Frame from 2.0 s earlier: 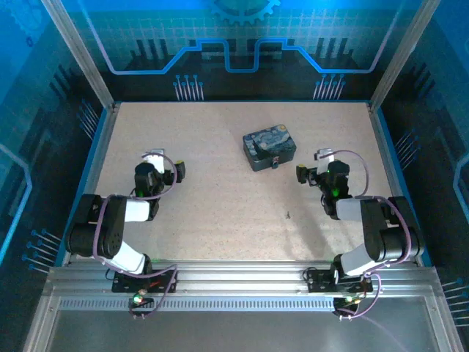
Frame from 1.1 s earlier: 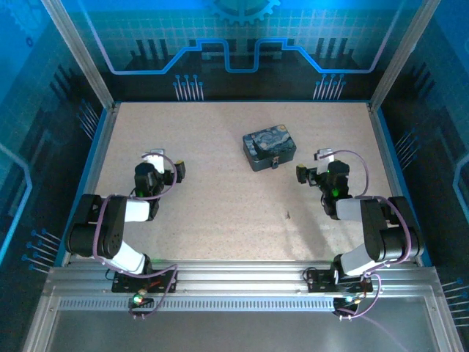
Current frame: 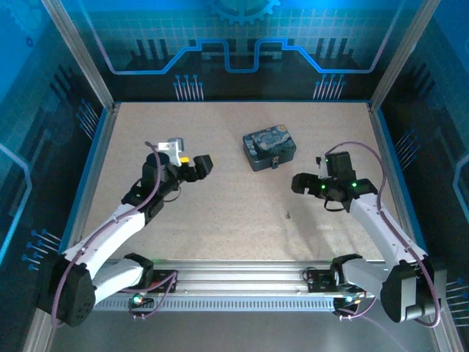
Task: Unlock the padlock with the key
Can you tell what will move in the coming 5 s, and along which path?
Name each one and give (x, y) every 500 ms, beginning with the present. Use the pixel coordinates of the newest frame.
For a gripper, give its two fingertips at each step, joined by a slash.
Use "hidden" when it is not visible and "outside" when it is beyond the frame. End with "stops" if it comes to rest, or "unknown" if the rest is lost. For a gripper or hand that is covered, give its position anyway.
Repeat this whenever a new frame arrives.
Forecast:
small metal key: (288, 215) hidden hidden hidden hidden hidden (276, 190) (266, 179) (261, 175) (260, 175) hidden
robot's left gripper: (188, 159)/(209, 157) (209, 169)/(229, 168) (210, 169)/(230, 168) (210, 169)/(230, 168) (210, 169)/(230, 168) (210, 170)/(230, 169) (217, 169)/(234, 166) (249, 167)/(259, 167) (255, 168)/(262, 168) (259, 166)/(261, 166) (257, 159)/(258, 159)
robot's right gripper: (296, 183)/(318, 188) (283, 213)/(301, 217) (284, 215)/(296, 218) (285, 215)/(292, 217) (288, 217)/(291, 217) (289, 216)/(289, 216) (278, 193)/(278, 193) (266, 176)/(266, 176) (263, 177)/(263, 177) (262, 177)/(262, 177) (264, 174)/(272, 174)

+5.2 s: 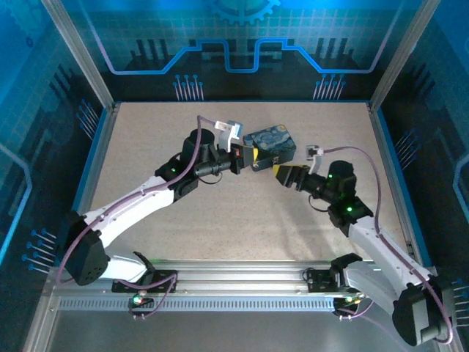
small metal key: hidden hidden (261, 158) (261, 158) (261, 157) (270, 158) (296, 169) hidden hidden hidden hidden
small blue padlock: (275, 164) hidden hidden hidden hidden hidden (275, 164) (275, 164) (275, 164) (273, 165) (264, 173)
robot's left gripper: (257, 152)/(257, 152) (262, 146)/(263, 146) (265, 145)/(265, 146) (265, 145)/(265, 146) (265, 145)/(265, 145) (249, 132)/(262, 142) (255, 131)/(275, 139) (281, 137)/(300, 147) (286, 143)/(304, 153) (288, 148)/(302, 159) (279, 161)/(293, 172)
robot's right gripper: (275, 167)/(284, 167) (267, 163)/(271, 155) (262, 161)/(264, 155) (261, 160)/(262, 157) (262, 159)/(262, 159) (268, 162)/(268, 162) (303, 177)/(303, 177) (318, 189)/(318, 189) stops

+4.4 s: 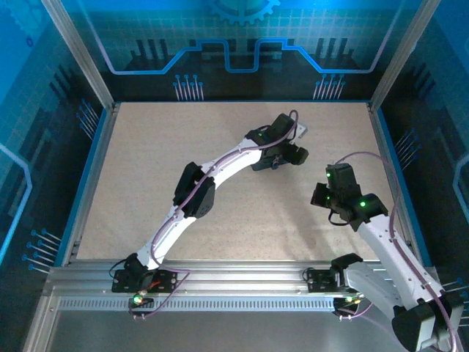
blue painted tin box: (270, 148) (268, 156) (267, 163) stops
small blue padlock: (275, 164) (265, 172) (256, 179) (256, 179) (256, 179) (256, 179) (256, 179) hidden hidden hidden hidden
robot's left gripper: (287, 147)/(303, 157) (281, 158)/(295, 169) (274, 171)/(288, 183) (258, 159)/(275, 170) (234, 168)/(250, 172) (241, 172)/(255, 174) (246, 175)/(258, 177) (248, 179)/(260, 181) (253, 180)/(264, 183) (258, 184)/(265, 185) (257, 182)/(265, 182)
robot's right gripper: (320, 192)/(320, 192) (320, 192)/(320, 192) (314, 191)/(314, 191) (299, 184)/(299, 184) (277, 171)/(277, 171) (272, 167)/(272, 167) stops

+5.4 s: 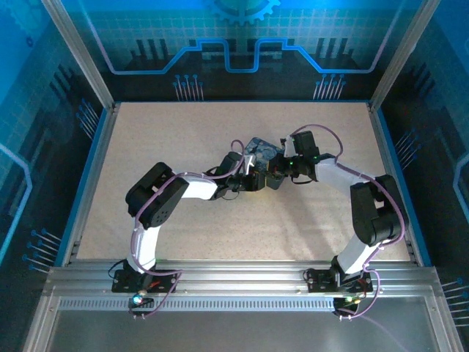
small metal key: (267, 163) (267, 163) (267, 164) (271, 166) (272, 191) (267, 195) (265, 195) (264, 196) (261, 195) (260, 191) (259, 190)
blue painted tin box: (267, 163) (267, 163) (267, 162) (263, 163) (255, 163) (252, 166) stops
robot's left gripper: (258, 182)/(264, 182) (257, 182)/(263, 181) (258, 181)/(263, 180) (256, 180)/(260, 179) (255, 180)/(258, 179) (252, 183)/(256, 182) stops
robot's right gripper: (269, 168)/(269, 168) (268, 168)/(268, 168) (268, 168)/(268, 168) (276, 169)/(276, 169) (274, 196)/(274, 196) (269, 198)/(269, 198) (268, 199)/(268, 199) (266, 198)/(266, 198) (263, 198)/(263, 198) (262, 193)/(262, 193) (261, 191)/(261, 191)

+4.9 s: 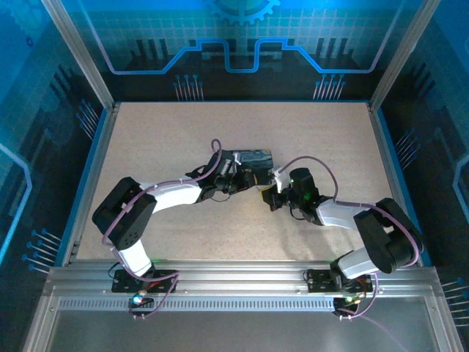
robot's left gripper: (251, 183)/(255, 182) (251, 183)/(255, 182) (251, 183)/(254, 182) (250, 183)/(254, 182) (250, 182)/(254, 180) (250, 181)/(253, 180) (254, 185)/(257, 184) (252, 191)/(259, 188) (236, 193)/(246, 187) (240, 198)/(246, 190) (244, 194)/(248, 187)

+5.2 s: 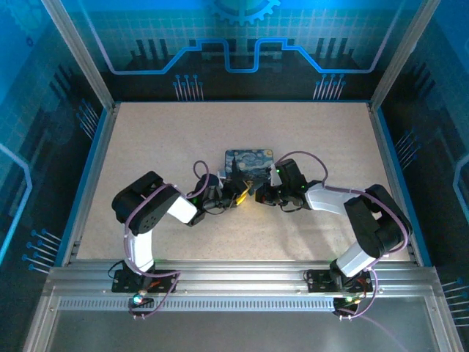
robot's right gripper: (255, 198)/(255, 198) (253, 197)/(253, 197) (253, 196)/(254, 196) (258, 190)/(267, 191) (265, 176)/(287, 166) (264, 200)/(278, 173) (261, 211)/(264, 185) (255, 204)/(256, 189) (254, 200)/(255, 192) (254, 197)/(254, 194) (253, 194)/(253, 194)

